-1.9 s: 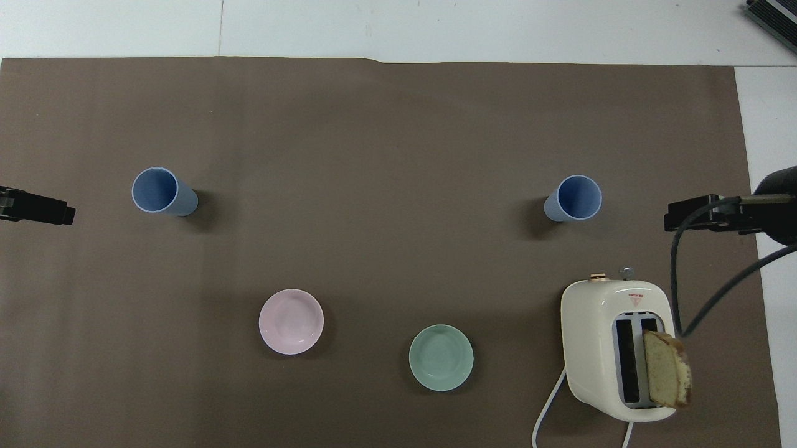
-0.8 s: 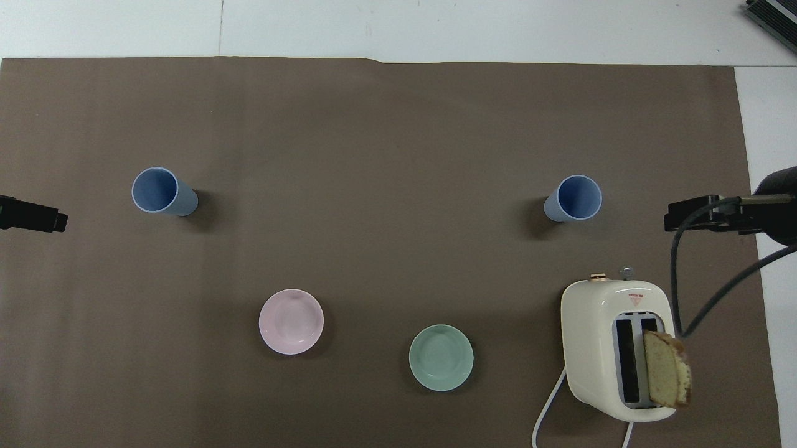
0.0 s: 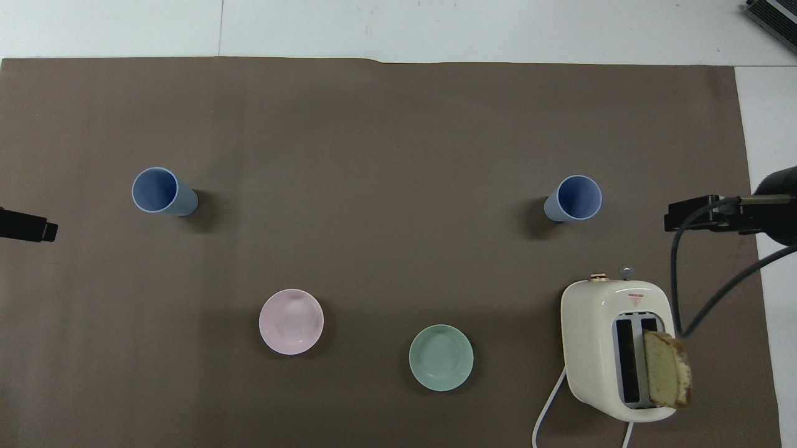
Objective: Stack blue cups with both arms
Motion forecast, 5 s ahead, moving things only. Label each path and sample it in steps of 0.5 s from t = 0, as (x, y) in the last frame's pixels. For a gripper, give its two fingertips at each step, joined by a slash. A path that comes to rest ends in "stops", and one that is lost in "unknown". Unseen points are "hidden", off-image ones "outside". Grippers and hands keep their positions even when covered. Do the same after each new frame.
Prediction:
robot's left gripper: (46, 228)/outside (65, 214)/outside (70, 215)/(3, 206) (69, 213)/(3, 204) (67, 207)/(0, 196) (68, 206)/(2, 194) (72, 208)/(7, 198) (79, 210)/(16, 201) (86, 205)/(23, 197) (106, 203)/(49, 197) (133, 204)/(81, 199)

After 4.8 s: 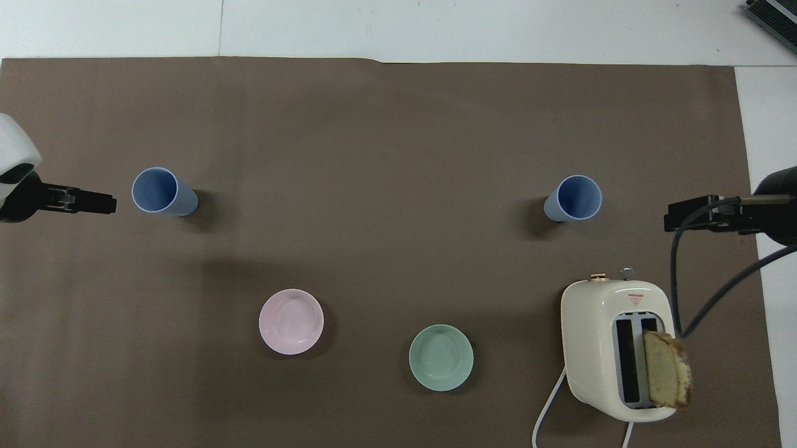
blue cup: (163, 192) (163, 192) (163, 192) (164, 191) (166, 188) (166, 180) (224, 179) (321, 196) (366, 207) stops
robot's left gripper: (122, 204)/(68, 199) (147, 195)/(97, 190) (157, 185)/(109, 182) (164, 188)/(130, 187) (148, 187)/(146, 187) (147, 173)/(145, 173) (242, 182)/(240, 182) (313, 198)/(311, 199) (350, 211)/(347, 211) (360, 200)/(319, 205) (281, 205)/(227, 210)
robot's right gripper: (740, 226)/(670, 223) (739, 226)/(670, 223) (739, 226)/(670, 223) (739, 226)/(670, 223) (739, 226)/(670, 223) (739, 226)/(670, 223) (739, 226)/(670, 223) (717, 222)/(652, 219) (661, 211)/(608, 208) (622, 197)/(576, 195) (602, 204)/(572, 202)

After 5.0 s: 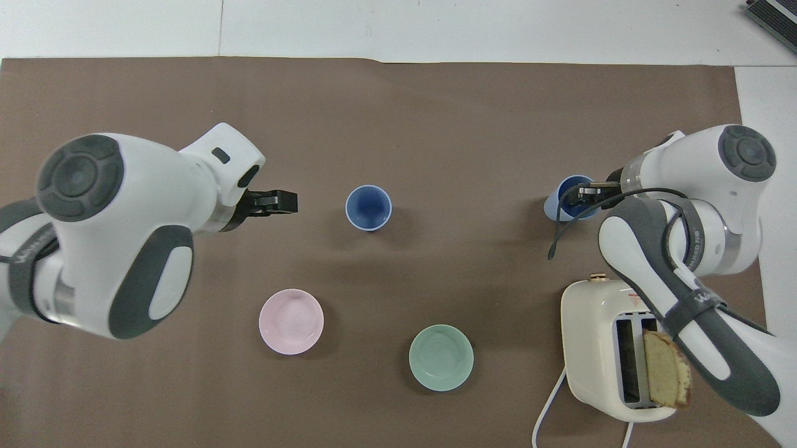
blue cup: (573, 199) (567, 198) (531, 183) (419, 198) (381, 199) (371, 194) (369, 196) (367, 199) stops
robot's left gripper: (270, 206)/(216, 210) (149, 200)/(87, 199) (106, 188)/(40, 185) (111, 191)/(46, 189) (105, 204)/(39, 201) (102, 204)/(35, 202) (101, 203)/(35, 201) (95, 201)/(27, 199) stops
robot's right gripper: (600, 204)/(572, 202) (588, 198)/(586, 198) (541, 190)/(539, 190) (441, 206)/(439, 205) (395, 203)/(393, 202) (393, 201)/(391, 200) (391, 205)/(389, 205) (391, 209)/(389, 209) (391, 210)/(389, 210) (406, 211)/(376, 205) (441, 198)/(390, 188)

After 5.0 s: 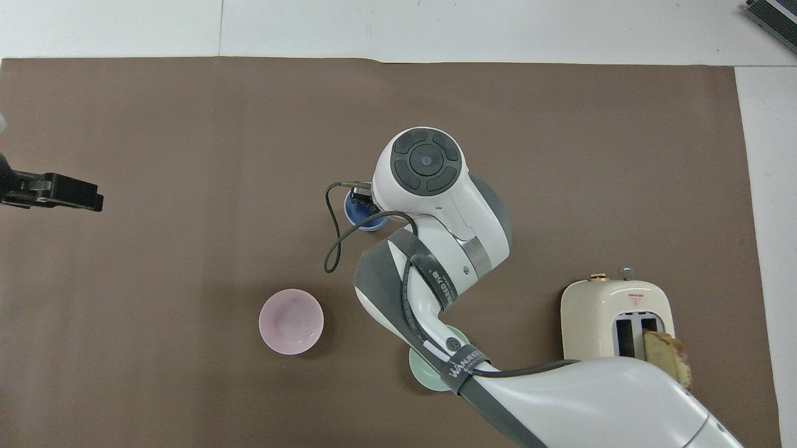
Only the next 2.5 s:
robot's right gripper: (436, 199)/(386, 188) (527, 183)/(468, 181) (643, 162)/(578, 168) (672, 172)/(605, 175) (725, 188)/(653, 187) (708, 187)/(640, 186)

